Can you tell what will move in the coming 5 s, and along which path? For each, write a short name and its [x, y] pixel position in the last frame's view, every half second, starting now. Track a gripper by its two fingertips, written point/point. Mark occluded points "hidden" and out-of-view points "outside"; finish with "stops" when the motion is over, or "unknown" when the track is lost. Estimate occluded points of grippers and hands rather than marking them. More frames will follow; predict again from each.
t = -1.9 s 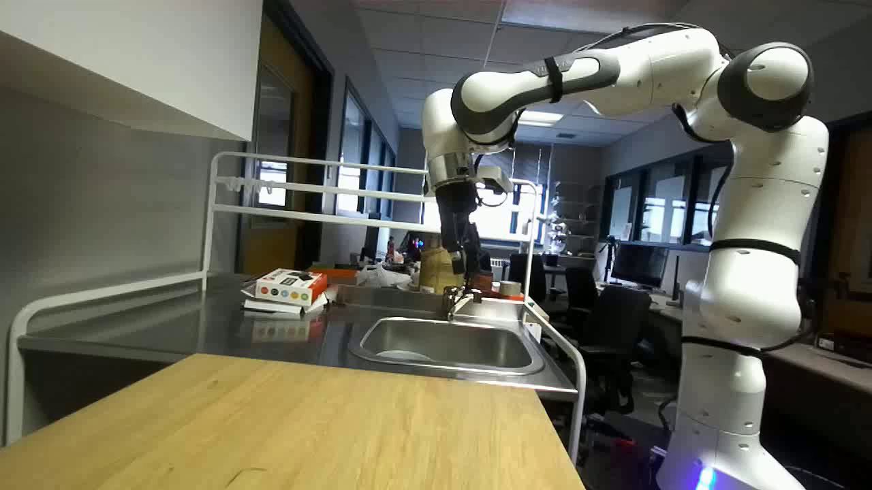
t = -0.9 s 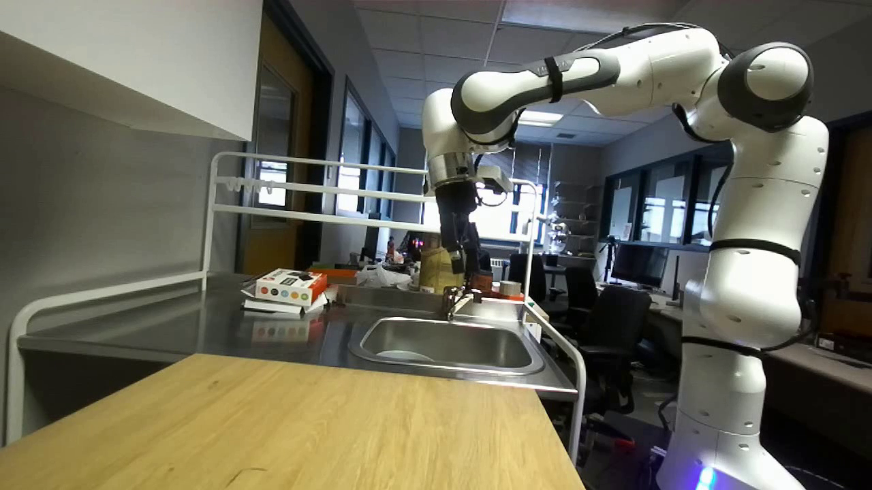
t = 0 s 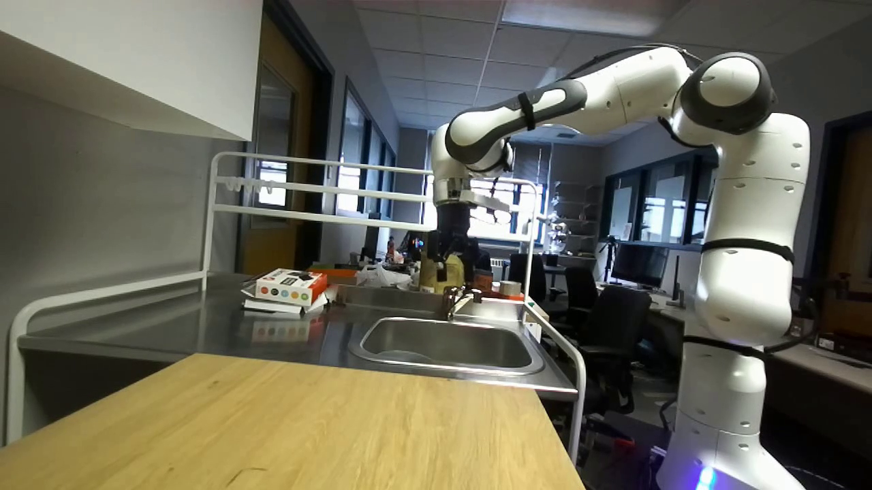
gripper: [468, 281]/[443, 280] [471, 280]/[442, 274] [479, 278]/[448, 272] [487, 288]/[455, 284] [493, 300]/[460, 298] [488, 314]/[466, 313] [477, 315]/[473, 315] [472, 311]/[469, 311] [460, 305]/[457, 305] [440, 296]/[437, 296] [427, 278]/[411, 279]

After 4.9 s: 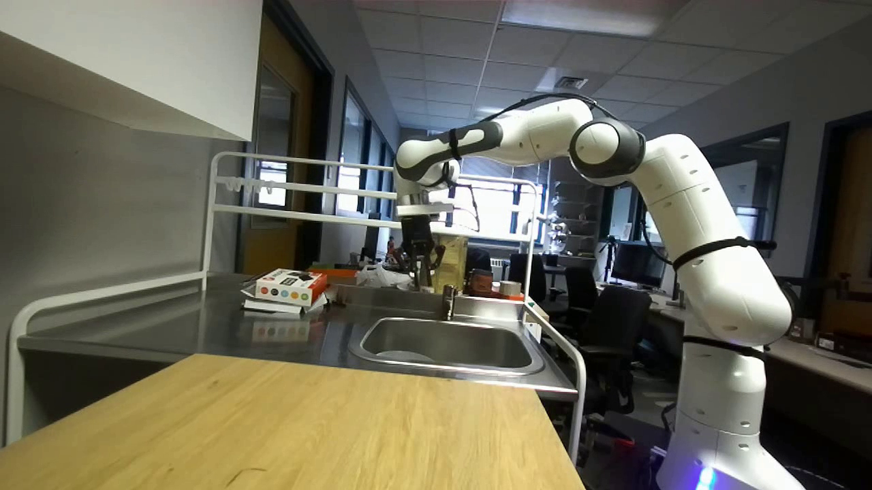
gripper: [430, 284]/[420, 286] [436, 265]/[408, 265] [458, 283]/[425, 285] [464, 301]/[432, 304] [458, 309]/[441, 310] [450, 309]/[449, 309] [446, 302]/[444, 302] [430, 290]/[428, 290] [435, 281]/[419, 283] [462, 284]/[430, 286] [462, 297]/[430, 300]

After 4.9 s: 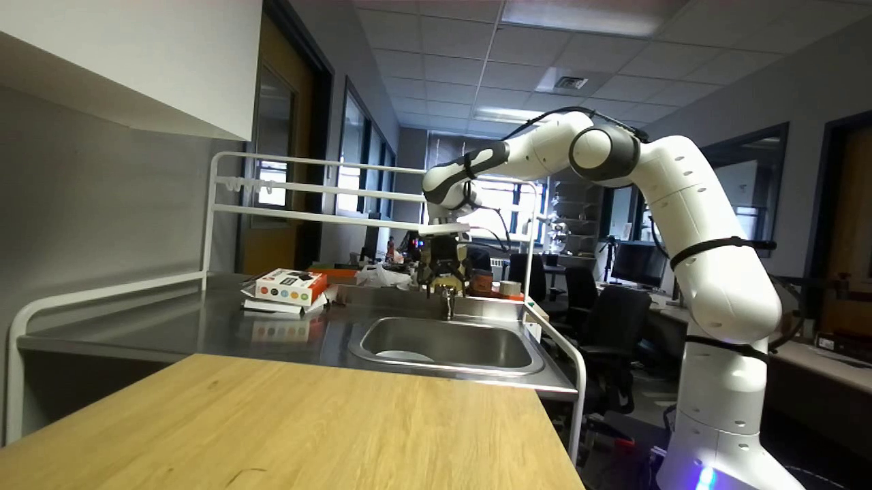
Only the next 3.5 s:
gripper: [464, 295]/[431, 298] [460, 305]/[428, 308] [462, 307]/[431, 309] [455, 311]/[438, 312] [445, 310]/[442, 310] [436, 303]/[433, 304] stops

